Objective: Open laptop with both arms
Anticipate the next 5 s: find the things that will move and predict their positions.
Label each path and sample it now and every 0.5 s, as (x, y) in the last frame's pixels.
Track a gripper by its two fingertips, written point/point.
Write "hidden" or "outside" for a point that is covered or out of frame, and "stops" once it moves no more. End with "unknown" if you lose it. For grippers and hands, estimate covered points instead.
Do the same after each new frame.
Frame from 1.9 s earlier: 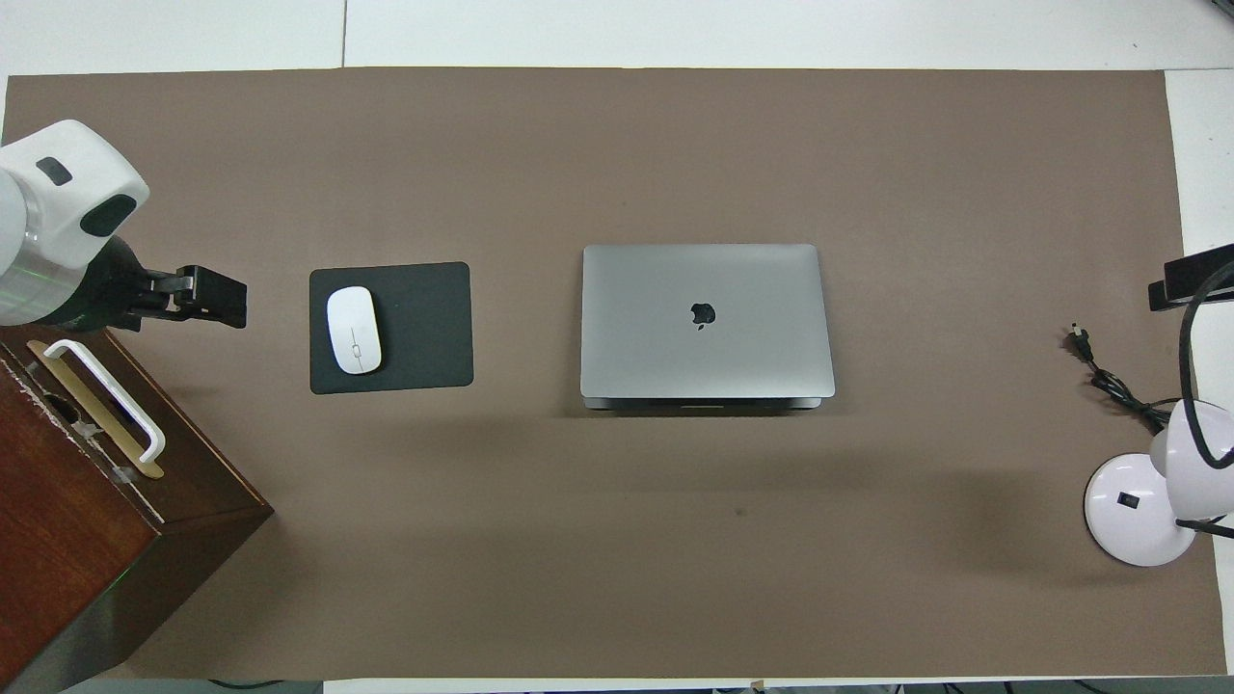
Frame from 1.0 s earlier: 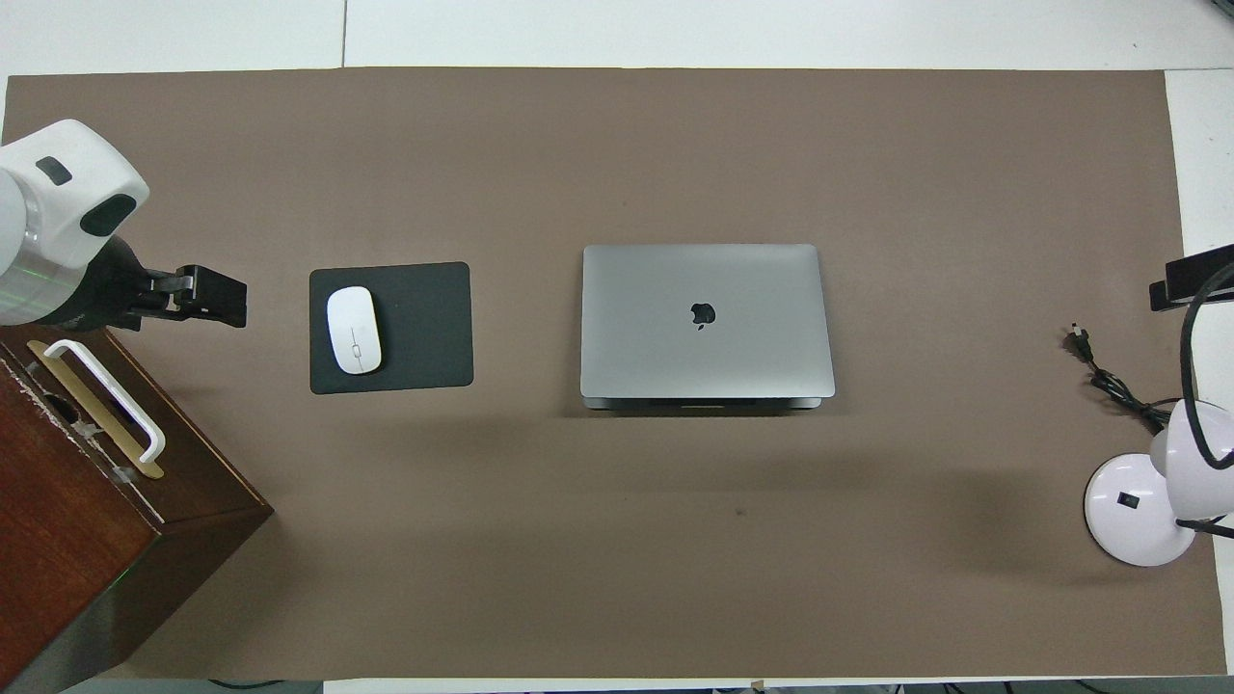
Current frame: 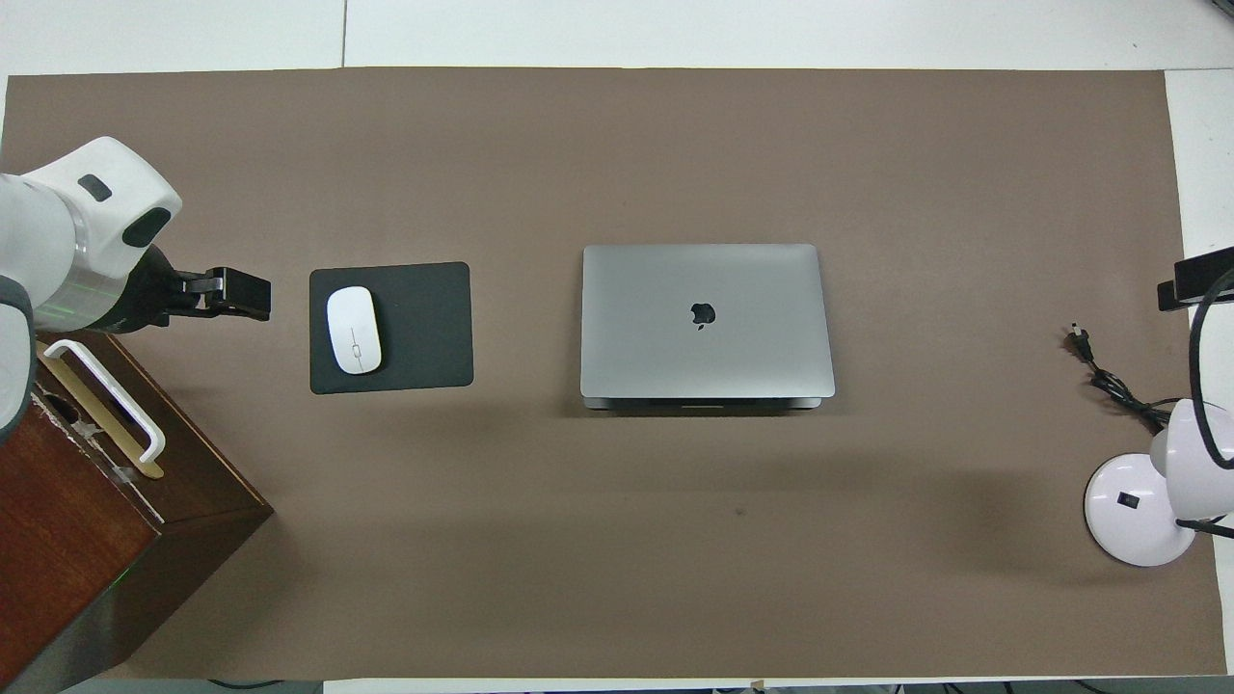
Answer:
robot's left gripper: (259, 306)/(166, 313) (282, 313)/(194, 330) (301, 307)/(219, 347) (343, 313)/(285, 378) (371, 353)/(366, 366) (430, 367)/(430, 367) (485, 371)/(486, 372) (536, 381)/(536, 382) (568, 386)/(568, 387) (578, 386)/(578, 386) (588, 387)/(588, 387)
robot's right gripper: outside/(1170, 295) outside/(1167, 286) (1173, 250)/(1067, 235) (1076, 247)/(995, 230) (986, 247)/(981, 245) (928, 265)/(927, 265) (897, 280)/(867, 261) (847, 297)/(779, 245) (793, 296)/(732, 246) (734, 305)/(690, 243) (723, 334)/(700, 266)

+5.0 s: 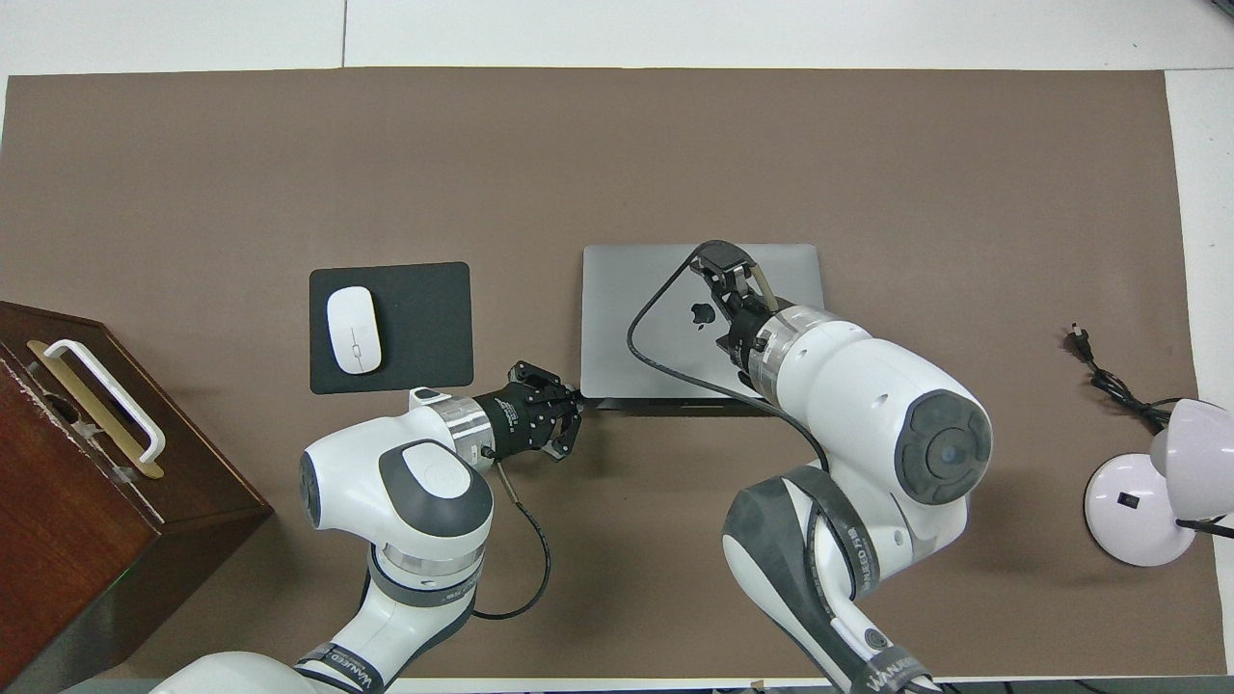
robot's right gripper: (722, 333)/(699, 264) (723, 374)/(703, 307) (720, 400)/(703, 333) (712, 412)/(695, 345) (707, 420)/(690, 353) (707, 416)/(692, 351) (715, 404)/(699, 340) (723, 390)/(705, 326) (718, 375)/(701, 310) (718, 353)/(701, 287) (731, 329)/(711, 260)

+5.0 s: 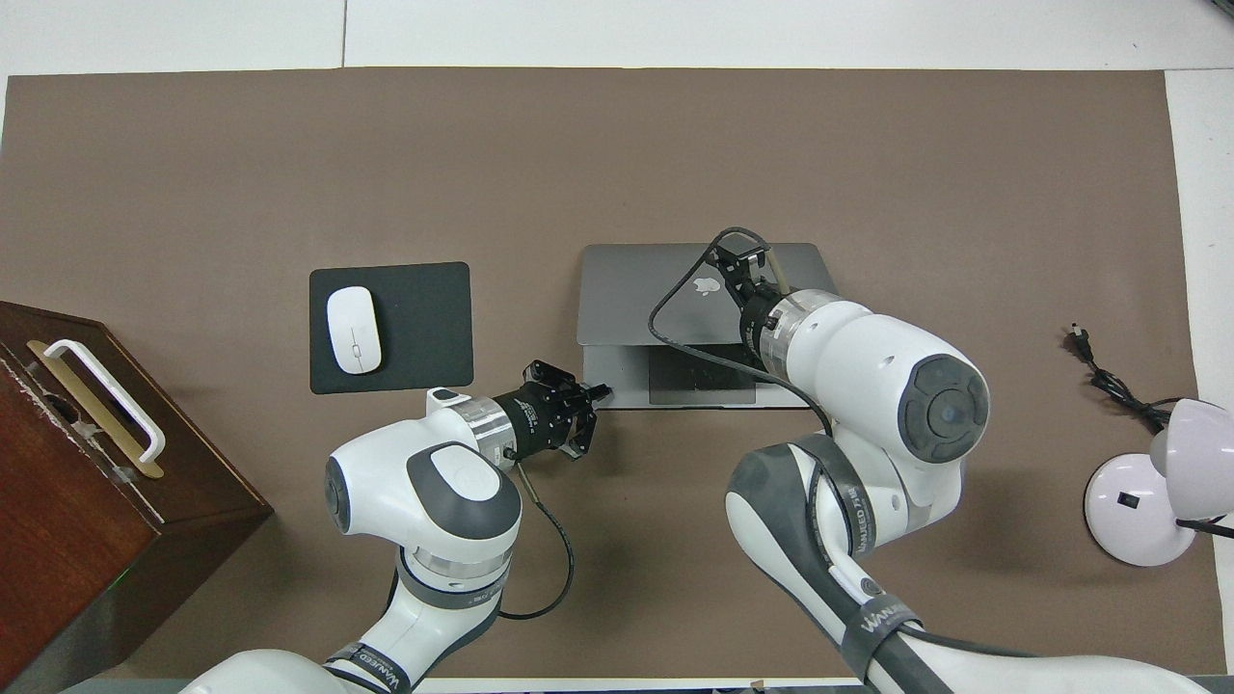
silver laptop: (708, 326) (708, 326) (708, 326) (706, 326) (706, 324) (707, 316) (708, 306) (708, 299) stops
robot's right gripper: (733, 326)/(713, 257) (752, 305)/(729, 234) (775, 284)/(750, 211) (797, 251)/(773, 174) (800, 243)/(773, 167) (813, 224)/(787, 148) (818, 211)/(793, 134) (811, 195)/(788, 115) (803, 187)/(780, 108) (798, 181)/(777, 100) (779, 172)/(764, 78)

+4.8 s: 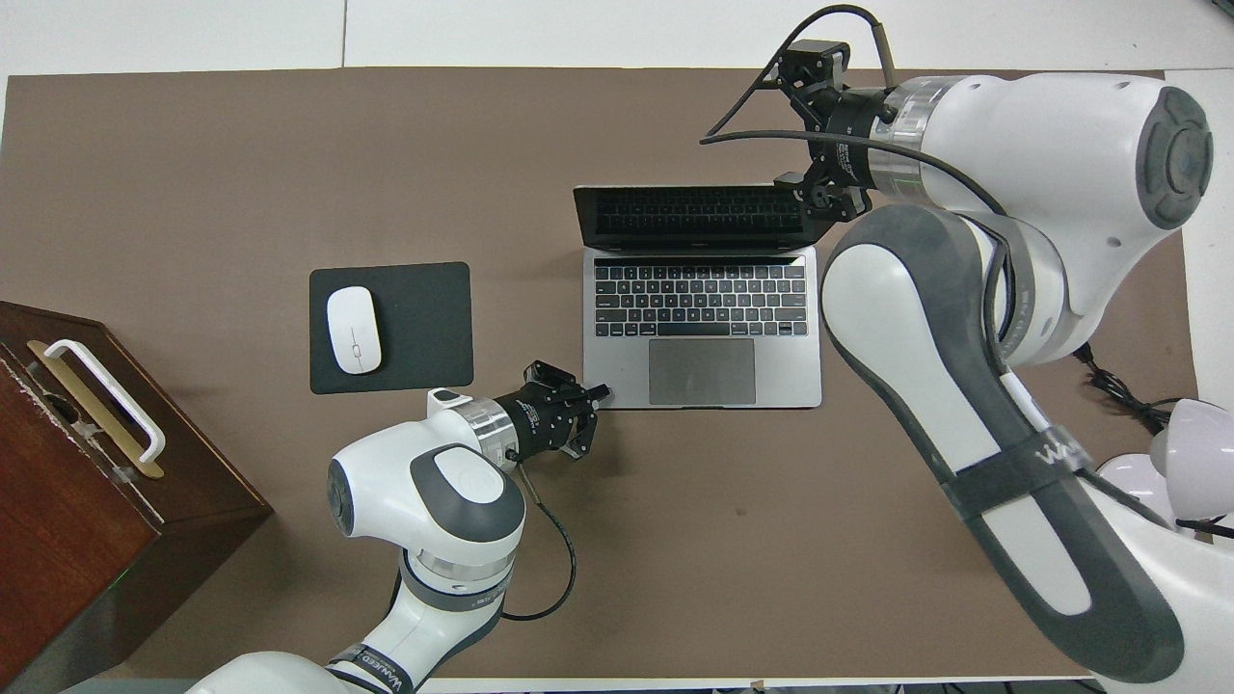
robot's left gripper: (602, 386)/(602, 386) (602, 385)/(602, 386) (595, 354)/(596, 354) (546, 301)/(546, 302) (504, 266)/(504, 267) (461, 249)/(461, 250) (384, 213)/(384, 214) (324, 219)/(324, 219) (255, 288)/(255, 288) (214, 368)/(213, 368) (218, 361)/(169, 383)
robot's right gripper: (780, 173)/(762, 84) (792, 168)/(782, 59) (863, 155)/(848, 32) (992, 175)/(933, 92) (1182, 190)/(1074, 173) (1225, 223)/(1114, 217) outside/(1161, 231) outside/(1147, 230) outside/(1143, 261) outside/(1143, 277) outside/(1140, 285)

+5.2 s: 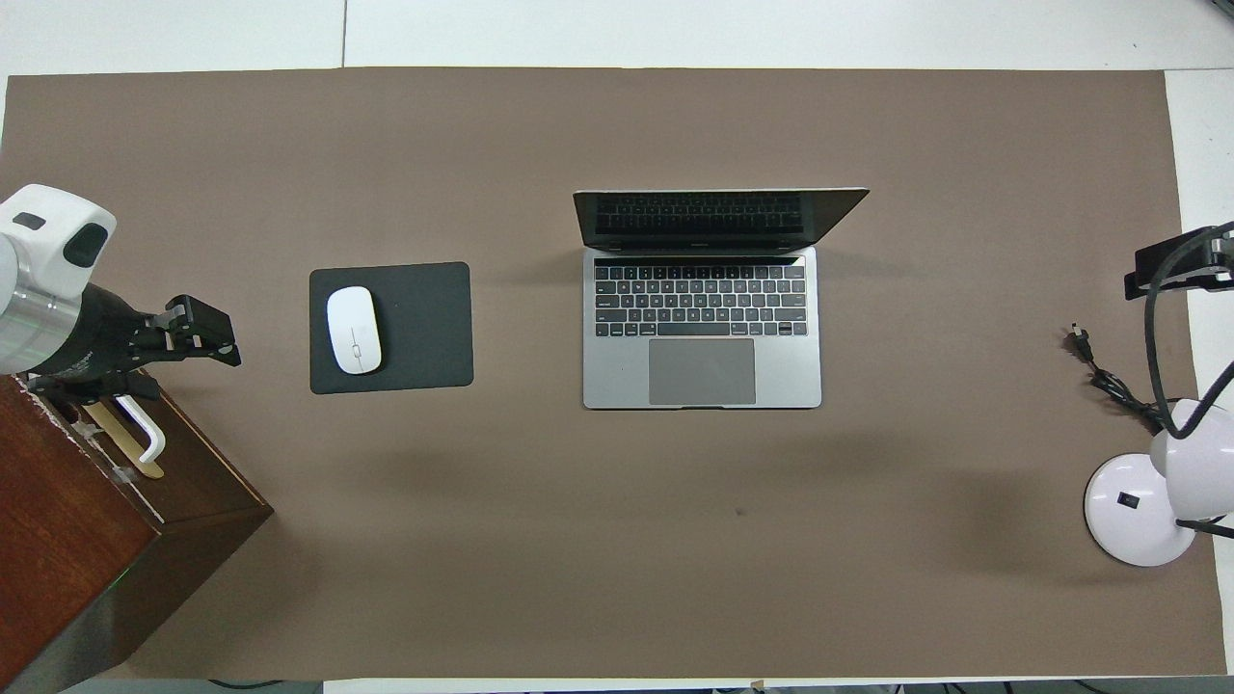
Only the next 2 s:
robot's left gripper: (230, 353)/(154, 386) (194, 352)/(98, 381) (176, 350)/(73, 377) (177, 318)/(78, 344) (195, 325)/(95, 347)

